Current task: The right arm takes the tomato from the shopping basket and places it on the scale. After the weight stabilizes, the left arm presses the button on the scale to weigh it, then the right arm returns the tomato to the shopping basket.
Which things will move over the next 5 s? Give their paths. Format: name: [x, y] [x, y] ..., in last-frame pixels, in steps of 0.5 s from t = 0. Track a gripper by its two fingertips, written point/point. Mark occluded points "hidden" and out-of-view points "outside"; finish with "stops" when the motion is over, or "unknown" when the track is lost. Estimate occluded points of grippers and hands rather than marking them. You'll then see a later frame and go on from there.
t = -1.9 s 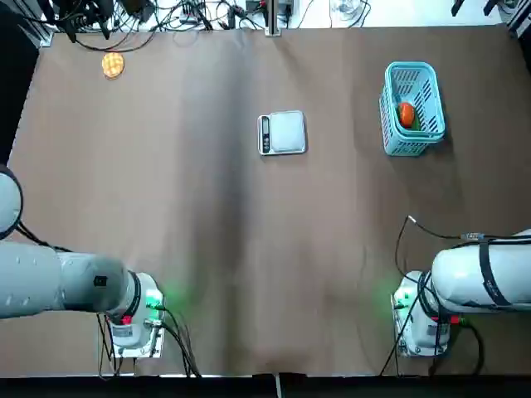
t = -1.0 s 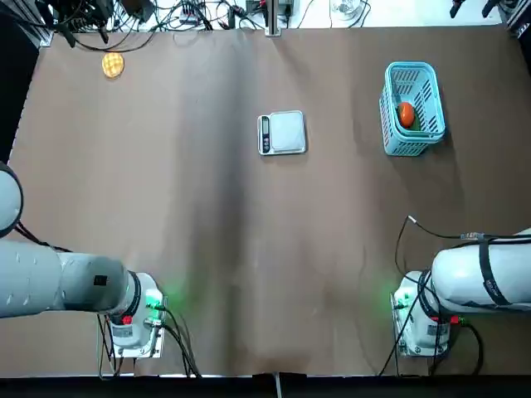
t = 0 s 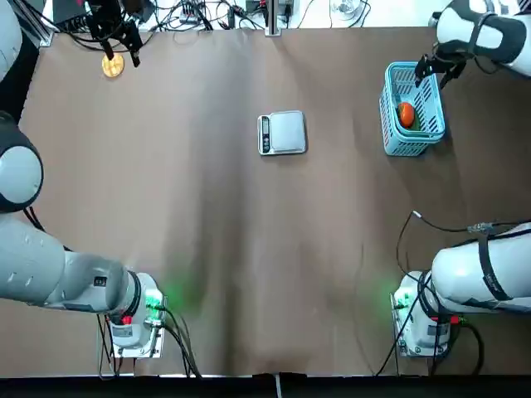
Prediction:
red tomato: [405, 114] [405, 114] [405, 114] [405, 115] [406, 116] [405, 116] [410, 100] [399, 80] [359, 83] [320, 102] [298, 116]
left gripper: [111, 59]/[137, 66] [132, 65]/[145, 63] [152, 71]/[153, 60] [156, 75]/[162, 56] [171, 79]/[180, 56] [188, 85]/[195, 63] [196, 91]/[200, 74] [199, 90]/[201, 80] [198, 85]/[199, 80] [200, 85]/[202, 83] [209, 93]/[210, 91]
right gripper: [417, 86]/[441, 89] [408, 96]/[431, 99] [399, 106]/[421, 109] [398, 111]/[418, 115] [398, 114]/[415, 120] [397, 114]/[413, 121] [404, 101]/[421, 104] [394, 83]/[412, 83] [354, 85]/[371, 86] [315, 104]/[331, 107] [294, 118]/[308, 122]

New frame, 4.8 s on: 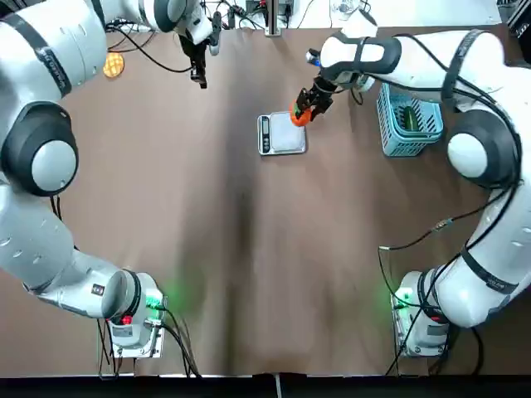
left gripper: [203, 89]/[205, 86] [217, 100]/[219, 97] [220, 103]/[222, 101] [221, 105]/[223, 103] [223, 109]/[224, 106] [227, 115]/[229, 112] [233, 119]/[235, 116] [246, 127]/[248, 124] [255, 132]/[257, 130] [259, 135]/[261, 133] [263, 138]/[265, 136]
right gripper: [297, 117]/[311, 120] [290, 120]/[304, 125] [290, 121]/[304, 126] [291, 121]/[305, 126] [292, 117]/[309, 125] [294, 116]/[312, 122] [299, 107]/[317, 114] [329, 75]/[348, 80] [372, 42]/[394, 43] [400, 32]/[426, 31] [429, 22]/[459, 19]

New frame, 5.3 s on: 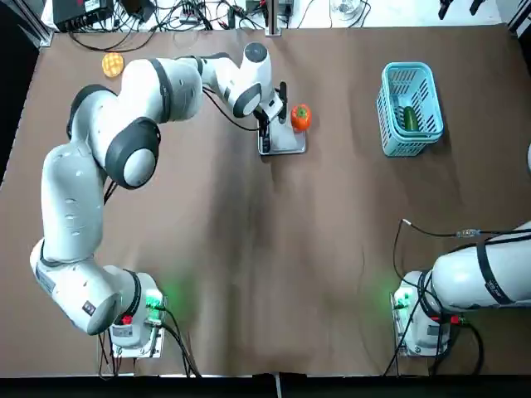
left gripper: [265, 140]/[266, 138] [265, 144]/[267, 142] [265, 145]/[267, 143] [265, 146]/[267, 144] [265, 147]/[267, 146] [265, 148]/[267, 146] [264, 142]/[265, 140] [252, 111]/[253, 109] [223, 88]/[225, 85] [187, 71]/[190, 67] [152, 55]/[155, 50]
right gripper: [441, 19]/[472, 15] [440, 19]/[472, 15] [441, 18]/[473, 15] [440, 18]/[472, 15] [440, 18]/[472, 15] [440, 18]/[471, 15] [439, 18]/[470, 15] [427, 22]/[457, 21] [397, 42]/[421, 45] [360, 69]/[377, 77] [325, 94]/[336, 105]

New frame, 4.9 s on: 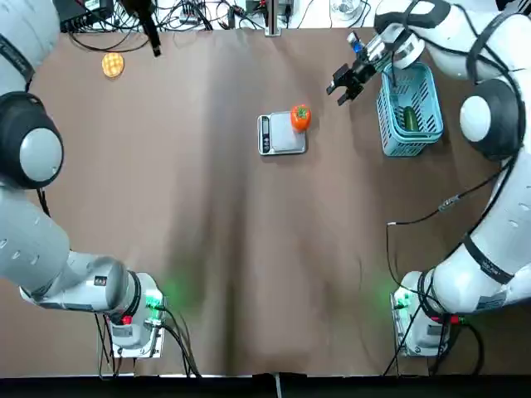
red tomato: [300, 118] [300, 118] [300, 118] [300, 118] [299, 118] [302, 113] [325, 91] [372, 76] [403, 76] [404, 87] [406, 98]
left gripper: [157, 56]/[159, 52] [123, 44]/[127, 35] [95, 35]/[121, 44] [92, 42]/[121, 46] [80, 38]/[112, 40] [66, 40]/[101, 37] [70, 51]/[105, 48] [72, 49]/[106, 46] [76, 43]/[109, 39] [79, 42]/[112, 39] [83, 42]/[116, 39]
right gripper: [328, 93]/[339, 104] [305, 99]/[316, 111] [302, 109]/[313, 119] [299, 111]/[312, 121] [298, 112]/[310, 122] [301, 107]/[312, 114] [324, 84]/[336, 89] [370, 69]/[384, 69] [400, 70]/[414, 68] [400, 82]/[415, 79] [401, 93]/[416, 91]

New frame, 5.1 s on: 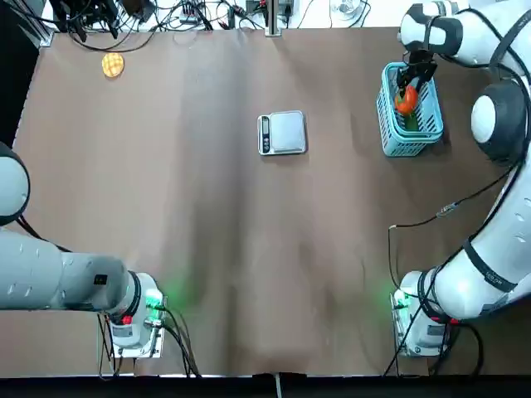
red tomato: [406, 99] [405, 110] [403, 115] stops
right gripper: [401, 95]/[417, 92] [399, 104]/[416, 101] [398, 105]/[417, 104] [400, 89]/[423, 85] [420, 53]/[446, 49] [439, 27]/[467, 24] [454, 27]/[482, 25] [456, 30]/[485, 27] [454, 31]/[485, 29] [455, 27]/[486, 26] [456, 24]/[488, 23]

